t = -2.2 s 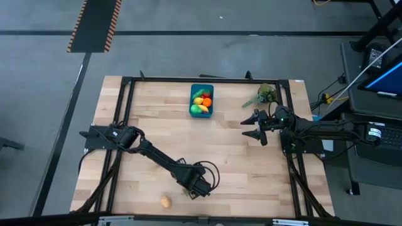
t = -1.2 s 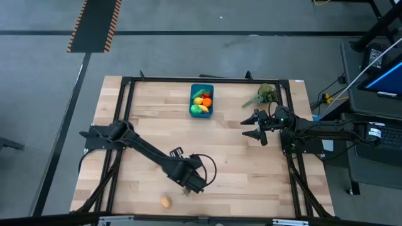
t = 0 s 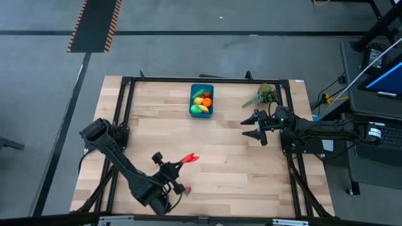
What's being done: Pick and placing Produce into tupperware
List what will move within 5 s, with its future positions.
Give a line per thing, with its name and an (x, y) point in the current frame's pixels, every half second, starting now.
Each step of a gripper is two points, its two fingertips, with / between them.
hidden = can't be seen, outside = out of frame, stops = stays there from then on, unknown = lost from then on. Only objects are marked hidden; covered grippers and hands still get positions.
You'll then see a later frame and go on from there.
red chili pepper: (189, 159) (192, 163) (209, 170) (207, 152) (206, 130) (204, 109) (204, 98) stops
robot's left gripper: (183, 161)/(183, 161) (187, 166)/(187, 166) (203, 171)/(203, 171) (209, 156)/(209, 156) (202, 131)/(202, 131) (199, 106)/(199, 106) (197, 98)/(197, 98) (200, 100)/(200, 100) (201, 98)/(202, 100) (201, 95)/(202, 98) (192, 117)/(193, 119)

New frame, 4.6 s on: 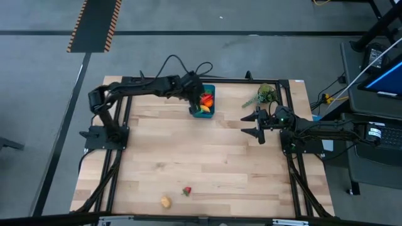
robot's left gripper: (201, 96)/(202, 99) (190, 123)/(190, 125) (177, 146)/(177, 147) (175, 152)/(175, 152) (177, 147)/(176, 152) (174, 152)/(173, 160) (177, 164)/(177, 173) (177, 182)/(180, 191) (183, 188)/(187, 196) stops
robot's right gripper: (241, 130)/(241, 120) (241, 130)/(241, 120) (241, 130)/(241, 120) (241, 129)/(241, 120) (241, 129)/(241, 120) (241, 130)/(241, 121) (241, 133)/(240, 123) (242, 135)/(241, 126) (243, 141)/(241, 132) stops

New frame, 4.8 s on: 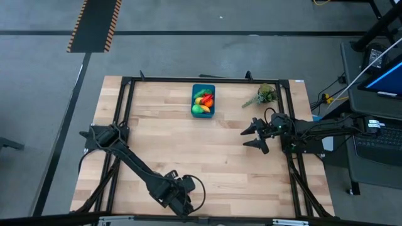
robot's left gripper: (185, 188)/(188, 197) (186, 186)/(191, 194) (185, 186)/(189, 193) (184, 185)/(189, 192) (185, 186)/(190, 194) (185, 188)/(189, 195) (184, 190)/(186, 195) (184, 187)/(185, 192) (188, 170)/(188, 176) (181, 160)/(182, 166) (180, 163)/(182, 169)

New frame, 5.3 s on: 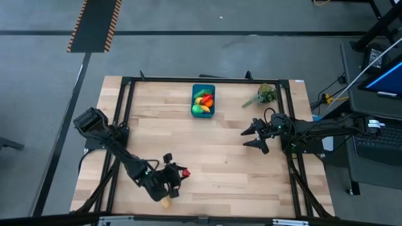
red strawberry: (185, 173) (187, 165) (190, 148) (193, 128) (196, 108) (199, 91) (202, 90) hidden hidden hidden hidden
robot's left gripper: (188, 169)/(189, 175) (193, 164)/(193, 169) (192, 147)/(192, 152) (195, 126)/(196, 131) (201, 105)/(202, 109) (201, 89)/(203, 93) (204, 89)/(206, 93) (202, 90)/(204, 94) (199, 91)/(200, 95) (198, 90)/(200, 97) (191, 94)/(193, 102)

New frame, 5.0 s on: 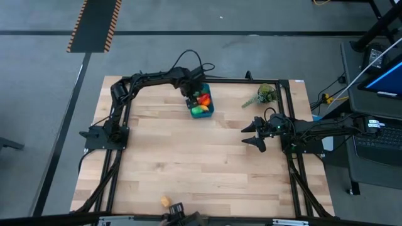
robot's left gripper: (191, 94)/(193, 102) (194, 92)/(196, 101) (185, 101)/(186, 111) (165, 131)/(165, 141) (160, 160)/(158, 171) (165, 183)/(161, 194) (169, 197)/(164, 208) stops
robot's right gripper: (242, 141)/(241, 132) (242, 141)/(241, 132) (242, 141)/(241, 132) (242, 140)/(241, 132) (241, 144)/(240, 136) (242, 147)/(240, 139) stops

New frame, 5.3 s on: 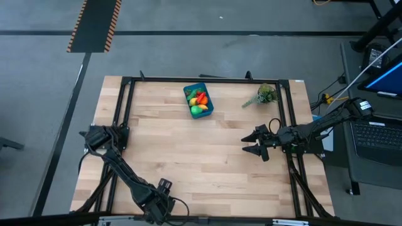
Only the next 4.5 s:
robot's left gripper: (166, 197)/(161, 207) (168, 196)/(162, 204) (172, 194)/(167, 203) (178, 188)/(173, 198) (183, 191)/(177, 200) (190, 189)/(185, 198) (197, 192)/(193, 202) (196, 192)/(193, 201) (195, 196)/(192, 205) (194, 196)/(191, 205)

